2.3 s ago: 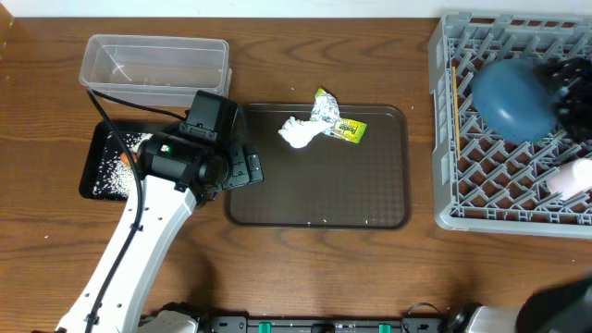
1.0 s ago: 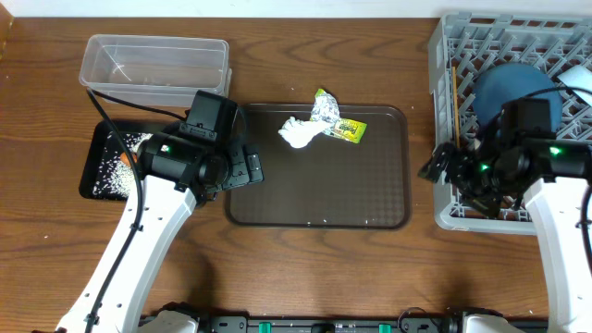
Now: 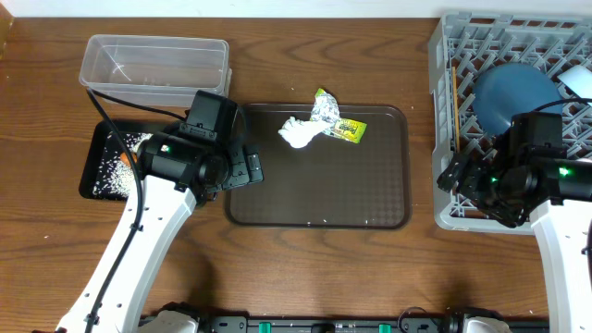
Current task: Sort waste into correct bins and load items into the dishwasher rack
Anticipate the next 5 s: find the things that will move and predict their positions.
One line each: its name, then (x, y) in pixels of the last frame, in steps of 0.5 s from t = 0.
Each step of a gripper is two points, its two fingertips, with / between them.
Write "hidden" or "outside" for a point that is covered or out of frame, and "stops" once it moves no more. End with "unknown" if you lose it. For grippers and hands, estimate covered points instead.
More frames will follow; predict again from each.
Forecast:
crumpled white napkin: (302, 131) (302, 131) (302, 131) (302, 131) (299, 133) (297, 136) (276, 101) hidden hidden (204, 88) (204, 89)
robot's left gripper: (206, 177)/(253, 166) (207, 176)/(254, 165) (283, 148)/(323, 138) (271, 135)/(315, 126) (273, 126)/(313, 126) (282, 133)/(303, 133) (276, 97)/(280, 96) (203, 37)/(208, 35) (162, 60)/(193, 44) (197, 30)/(239, 13) (283, 105)/(324, 101)

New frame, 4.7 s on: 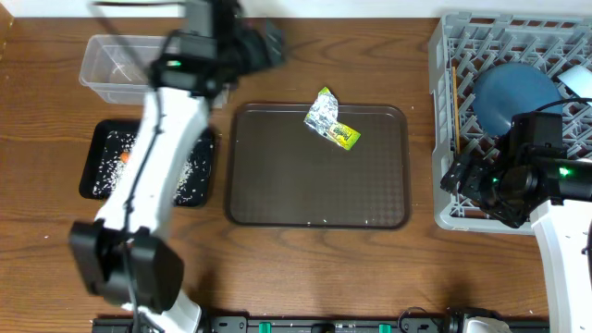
yellow and silver foil wrapper: (330, 121) (330, 121) (330, 125) (335, 127) (334, 125) (278, 52) hidden hidden hidden hidden (149, 72)
robot's left gripper: (246, 58)/(289, 46) (288, 109)/(329, 107) (286, 122)/(324, 123) (301, 127)/(334, 128) (318, 127)/(319, 127) (259, 48)/(260, 48) (150, 36)/(154, 35) (123, 53)/(156, 38) (130, 75)/(175, 58) (149, 167)/(190, 135) (152, 168)/(192, 134)

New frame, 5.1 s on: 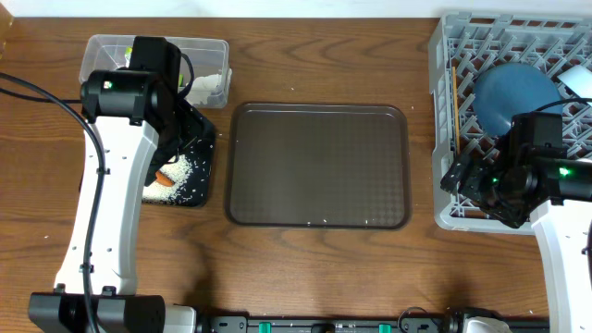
robot's left gripper: (153, 168)/(192, 134) (142, 171)/(183, 132) (118, 192)/(159, 146) (110, 236)/(150, 192) (110, 262)/(152, 217) (120, 203)/(171, 182) (156, 185)/(204, 179) (176, 182)/(223, 185) (163, 190)/(208, 184) (158, 193)/(203, 184) (158, 193)/(203, 184)

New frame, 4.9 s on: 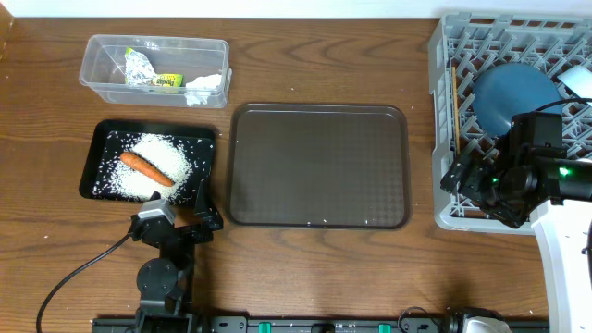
robot's right gripper: (443, 179)/(487, 204) (443, 179)/(487, 204) (443, 179)/(487, 204) (450, 177)/(496, 202) (464, 188)/(513, 212) (448, 179)/(494, 191) (410, 197)/(452, 184) (409, 199)/(456, 185) (433, 190)/(485, 187) stops

